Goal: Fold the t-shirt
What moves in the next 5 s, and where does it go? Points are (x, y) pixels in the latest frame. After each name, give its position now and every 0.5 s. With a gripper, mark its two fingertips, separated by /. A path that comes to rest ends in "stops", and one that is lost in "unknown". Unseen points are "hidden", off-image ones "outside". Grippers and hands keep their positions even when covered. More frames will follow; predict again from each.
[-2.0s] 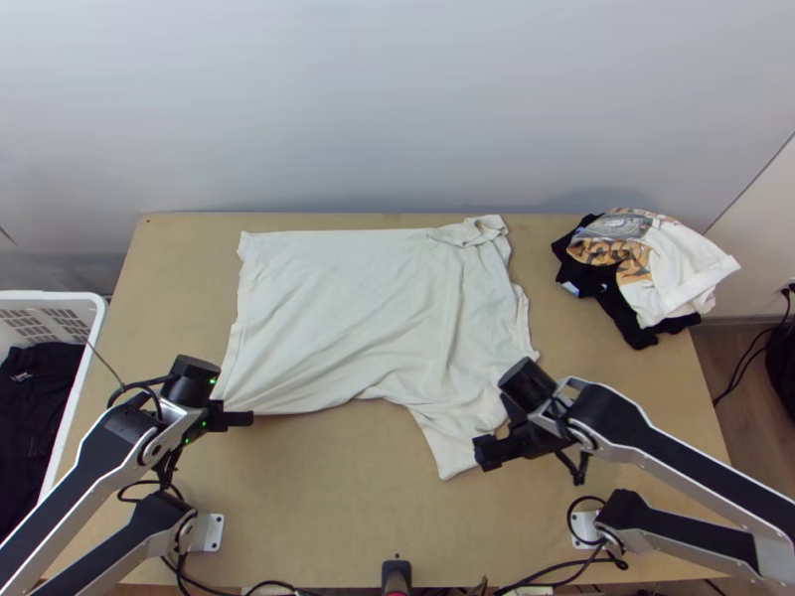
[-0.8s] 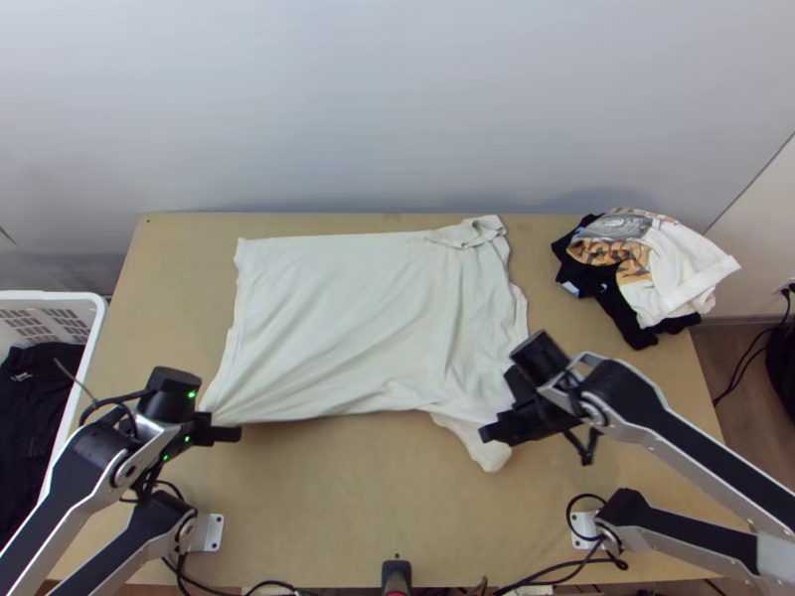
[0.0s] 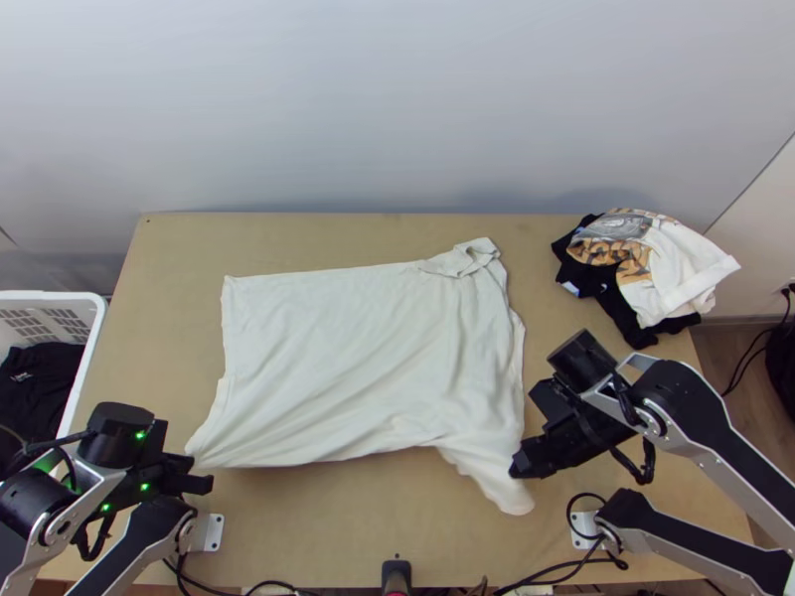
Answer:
robot's left gripper: (194, 460)/(194, 460) (174, 427)/(215, 432) (188, 321)/(229, 316) (204, 301)/(241, 294) (209, 302)/(244, 297) (215, 302)/(243, 297) (233, 293)/(233, 293) (234, 296)/(234, 296) stops
robot's right gripper: (507, 475)/(515, 472) (491, 466)/(530, 455) (497, 361)/(539, 367) (517, 328)/(562, 339) (553, 317)/(600, 333) (561, 325)/(608, 344) (521, 301)/(569, 313) (467, 282)/(510, 289) (448, 266)/(487, 275) (444, 245)/(480, 259) (446, 243)/(482, 252)

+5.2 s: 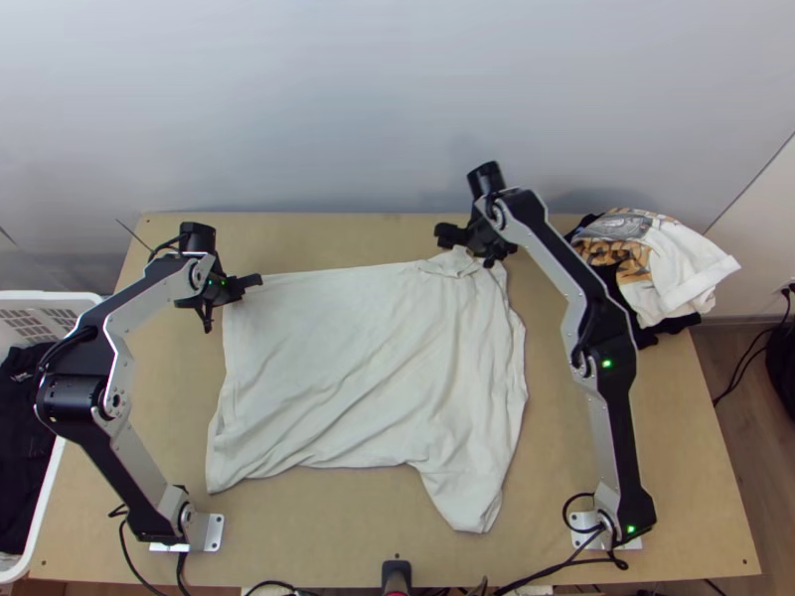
plain off-white t-shirt: (379, 375) (379, 375) (379, 374) (379, 368) (368, 333) (362, 317) (361, 330) (361, 345) (361, 353) stops
robot's left gripper: (237, 301)/(237, 301) (236, 301)/(236, 301) (236, 297)/(236, 297) (231, 275)/(231, 275) (220, 231)/(220, 231) (214, 212)/(214, 212) (216, 237)/(216, 237) (205, 275)/(205, 275) (206, 306)/(206, 306) (207, 330)/(207, 330) (202, 336)/(204, 336)
robot's right gripper: (443, 246)/(477, 253) (457, 242)/(458, 242) (467, 231)/(467, 231) (469, 216)/(469, 216) (482, 177)/(482, 177) (486, 179)/(486, 179) (486, 215)/(486, 215) (483, 263)/(483, 263) (485, 312)/(485, 312) (490, 350)/(490, 350) (494, 360)/(496, 360)

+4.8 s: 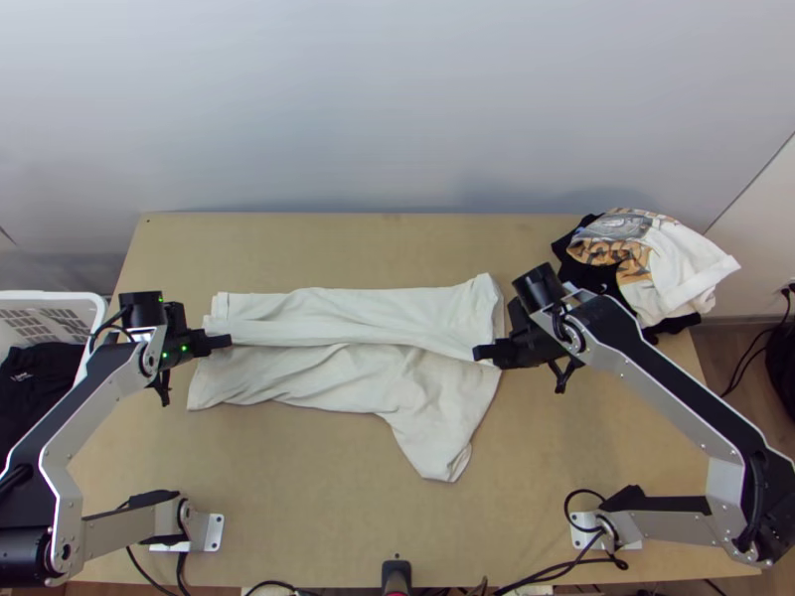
plain off-white t-shirt: (361, 358) (361, 358) (361, 358) (362, 357) (362, 357) (363, 356) (364, 356) (365, 355) (365, 354) (363, 344) (363, 323)
robot's left gripper: (205, 339)/(205, 339) (186, 338)/(213, 330) (180, 366)/(213, 361) (181, 396)/(214, 393) (184, 405)/(217, 402) (201, 400)/(204, 400) (196, 383)/(196, 383) (193, 375)/(193, 375) (192, 369)/(192, 369) (190, 362)/(190, 362) (190, 325)/(190, 325)
robot's right gripper: (494, 361)/(494, 361) (481, 357)/(517, 357) (485, 348)/(530, 349) (474, 363)/(519, 360) (459, 421)/(501, 402) (453, 451)/(492, 428) (443, 463)/(480, 441) (429, 477)/(459, 456) (443, 461)/(443, 461) (467, 379)/(467, 379) (478, 297)/(478, 297)

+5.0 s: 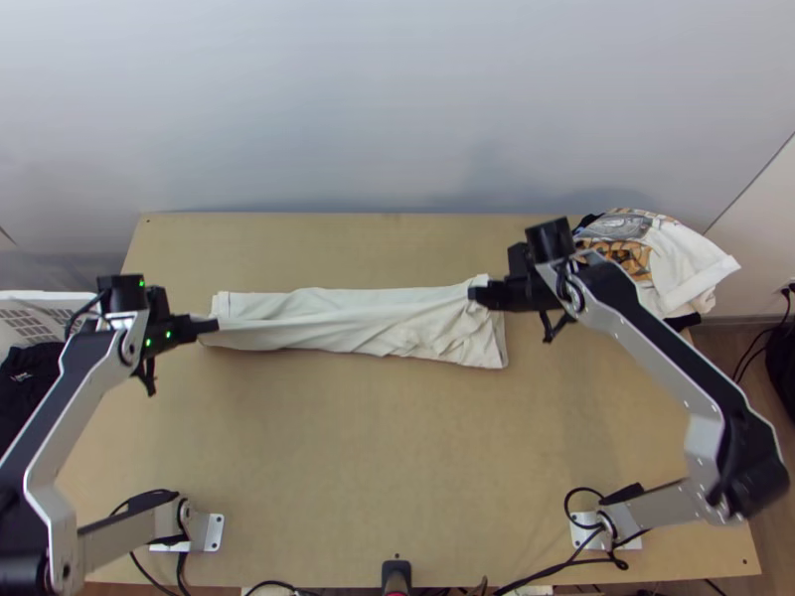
plain off-white t-shirt: (363, 323) (363, 314) (363, 317) (364, 317) (365, 318) (368, 318) (374, 317) (376, 307) (388, 301) (410, 303) (429, 310)
robot's left gripper: (190, 325)/(190, 325) (203, 280)/(203, 280) (211, 288)/(225, 285) (194, 304)/(231, 297) (203, 317)/(240, 313) (212, 320)/(247, 316) (236, 311)/(240, 311) (249, 267)/(254, 267) (293, 235)/(298, 235) (359, 253)/(364, 253) (427, 268)/(431, 269)
robot's right gripper: (478, 297)/(478, 297) (477, 277)/(478, 277) (478, 286)/(480, 287) (467, 279)/(504, 284) (443, 281)/(483, 283) (415, 309)/(455, 305) (403, 314)/(442, 309) (401, 336)/(439, 331) (422, 328)/(460, 326) (461, 297)/(501, 301) (495, 293)/(534, 305)

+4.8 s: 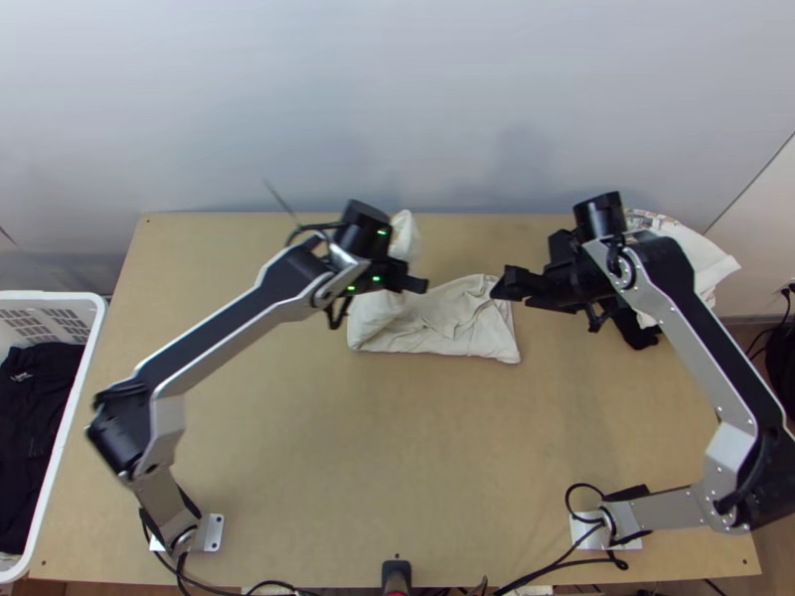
plain off-white t-shirt: (422, 307) (440, 314) (440, 318) (440, 320) (440, 320) (440, 320) (440, 320) (440, 319) (446, 317) (483, 290) (605, 236)
robot's left gripper: (400, 267)/(404, 268) (455, 291)/(458, 293) (459, 295)/(489, 310) (431, 271)/(473, 287) (349, 291)/(391, 303) (303, 306)/(346, 315) (288, 316)/(331, 323) (283, 317)/(327, 324) stops
robot's right gripper: (486, 293)/(526, 302) (507, 291)/(544, 306) (514, 303)/(550, 320) (484, 297)/(520, 309) (442, 310)/(485, 297) (422, 357)/(451, 321) (423, 367)/(444, 329) (429, 351)/(448, 320) (443, 326)/(444, 324) (476, 258)/(479, 257) (631, 201)/(635, 202)

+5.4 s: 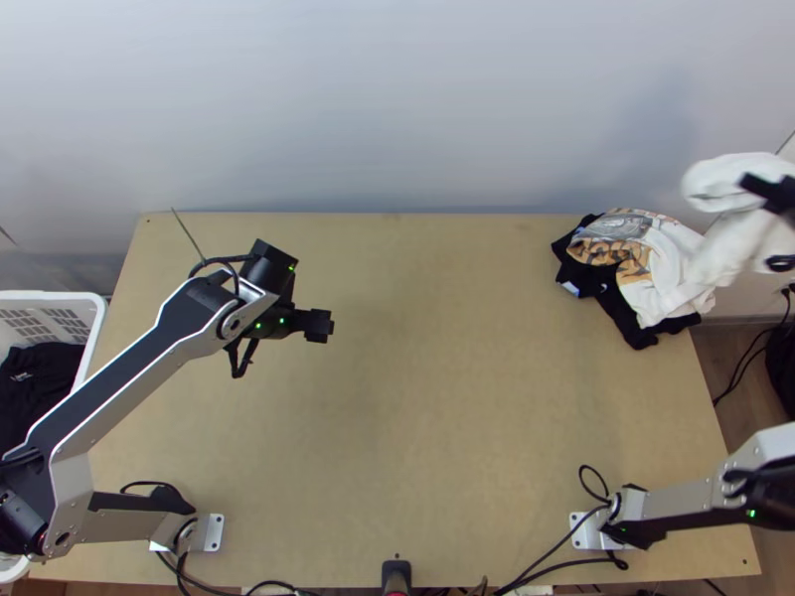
plain off-white t-shirt: (744, 216) (722, 227) (663, 243) (648, 258) (648, 260) (649, 260) stops
robot's left gripper: (280, 320)/(324, 326) (267, 320)/(311, 324) (246, 324)/(290, 325) (251, 324)/(295, 324) (252, 324)/(296, 324) (248, 329)/(292, 329) (231, 321)/(276, 321) (160, 301)/(213, 296) (142, 351)/(190, 343) (166, 374)/(211, 368) (165, 374)/(209, 367)
robot's right gripper: (782, 186)/(786, 187) (740, 194)/(744, 195) (652, 211)/(655, 212) (644, 265)/(661, 271) (655, 215)/(697, 239) (617, 226)/(655, 246) (620, 224)/(659, 245) (624, 219)/(681, 232) (596, 338)/(654, 340) (602, 353)/(657, 360) (582, 359)/(634, 362)

